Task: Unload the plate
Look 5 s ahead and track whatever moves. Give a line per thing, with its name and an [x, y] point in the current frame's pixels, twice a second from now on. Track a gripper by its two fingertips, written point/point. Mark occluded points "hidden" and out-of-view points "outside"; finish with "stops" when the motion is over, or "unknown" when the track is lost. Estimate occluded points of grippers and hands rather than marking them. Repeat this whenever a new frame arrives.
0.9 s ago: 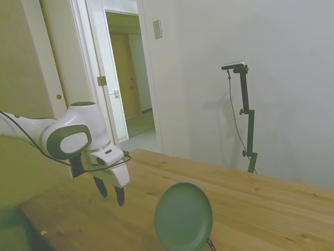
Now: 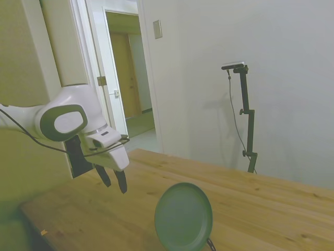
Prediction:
gripper: [123, 191]/[109, 185] [127, 186]/[114, 180] [160, 198]/[143, 187] [177, 180]/[159, 173] [178, 183]/[160, 172] [179, 191]/[160, 176] [176, 191]/[157, 177] [173, 196]/[154, 181] [172, 197]/[155, 184] [168, 196]/[162, 191] [167, 193]/[166, 192]

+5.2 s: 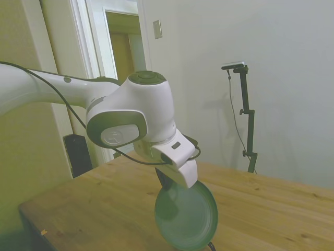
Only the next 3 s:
green plate: [186, 214] [180, 189] [179, 177] [181, 176] [184, 177] [183, 188] [184, 192]
gripper: [167, 189]/[167, 189] [165, 172]/[164, 172] [161, 141]/[161, 141] [173, 138]/[173, 138] [170, 163]/[170, 163] [165, 178]/[165, 178] [166, 184]/[166, 184]

